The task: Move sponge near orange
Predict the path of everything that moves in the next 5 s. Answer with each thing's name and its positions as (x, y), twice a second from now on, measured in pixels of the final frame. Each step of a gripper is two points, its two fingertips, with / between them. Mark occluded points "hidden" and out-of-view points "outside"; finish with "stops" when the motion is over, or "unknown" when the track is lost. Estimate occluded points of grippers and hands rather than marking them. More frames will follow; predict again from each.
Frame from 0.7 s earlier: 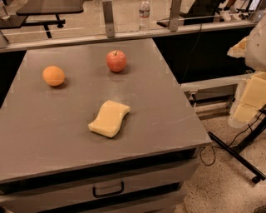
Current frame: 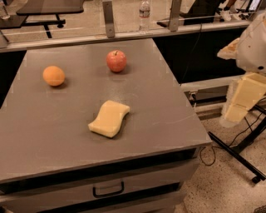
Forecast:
yellow sponge: (109, 119) (109, 119) (109, 119) (109, 119) (109, 119) (109, 120) (107, 121) (105, 115) (103, 108) (99, 102) (95, 94)
robot gripper: (218, 55)/(224, 124) (173, 67)/(186, 130) (147, 74)/(162, 132) (130, 79)/(146, 132) (112, 84)/(130, 133) (106, 93)/(123, 134) (102, 103)/(116, 132) (101, 99)/(111, 123) (100, 94)/(106, 114) (97, 89)/(101, 105) (92, 83)/(93, 95)

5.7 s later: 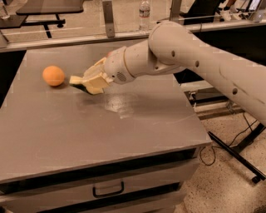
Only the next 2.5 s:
yellow sponge: (88, 84) (84, 84) (81, 88) (77, 89) stops
robot gripper: (84, 75)/(83, 83) (80, 75)/(79, 81) (76, 79)/(76, 86) (78, 72)/(74, 93) (85, 59)/(74, 107) (96, 48)/(83, 103)

